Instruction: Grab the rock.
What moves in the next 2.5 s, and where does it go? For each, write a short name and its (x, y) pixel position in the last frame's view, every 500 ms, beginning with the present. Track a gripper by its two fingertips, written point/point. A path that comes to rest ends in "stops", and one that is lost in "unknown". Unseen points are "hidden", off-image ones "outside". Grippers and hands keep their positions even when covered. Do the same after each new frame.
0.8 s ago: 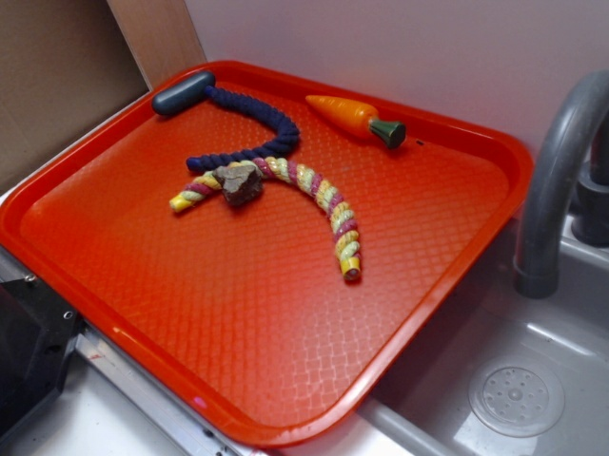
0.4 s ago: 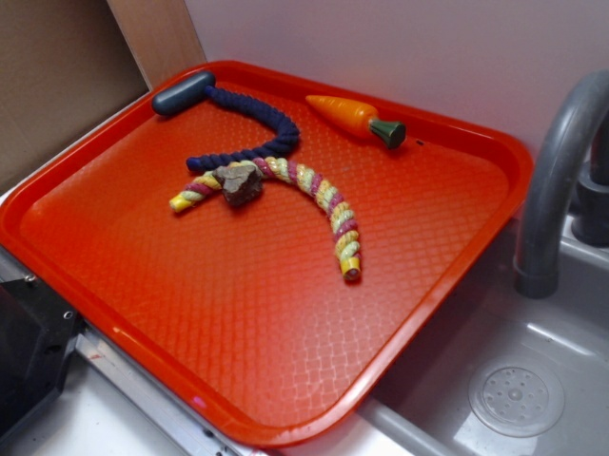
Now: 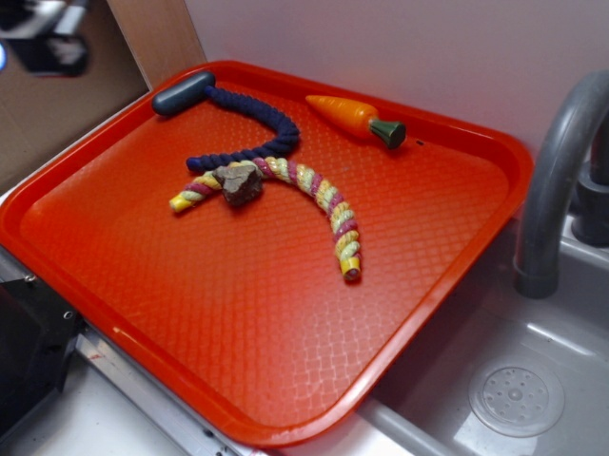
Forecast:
gray-brown rock: (240, 184) (240, 184) (240, 184) (238, 184) (247, 184) (224, 197)
robot's right gripper: (12, 62)/(79, 62) (138, 112)/(212, 106) (190, 147)/(261, 150) (211, 170)/(279, 180) (236, 180)/(296, 190) (236, 187)/(292, 199)

